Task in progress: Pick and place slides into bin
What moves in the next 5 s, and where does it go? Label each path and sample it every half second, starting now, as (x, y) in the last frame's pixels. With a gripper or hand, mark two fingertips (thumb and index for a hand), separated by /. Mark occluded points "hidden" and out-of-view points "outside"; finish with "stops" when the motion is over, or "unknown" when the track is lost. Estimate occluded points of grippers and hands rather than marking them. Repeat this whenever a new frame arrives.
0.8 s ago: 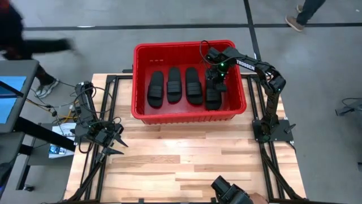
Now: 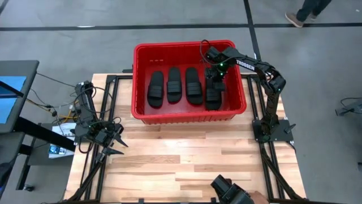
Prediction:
hand on the right: (241, 198)/(240, 190) (240, 196)/(238, 186) (238, 195)/(237, 186) (237, 203)/(242, 198) outside outside outside outside outside outside outside
robot's right gripper: (213, 87)/(212, 82) (212, 82)/(211, 77) (213, 73)/(213, 68) (209, 61)/(210, 57) (207, 87)/(207, 87) (209, 124)/(209, 124) (220, 151)/(220, 151) (225, 150)/(225, 150) (231, 156)/(231, 156) stops

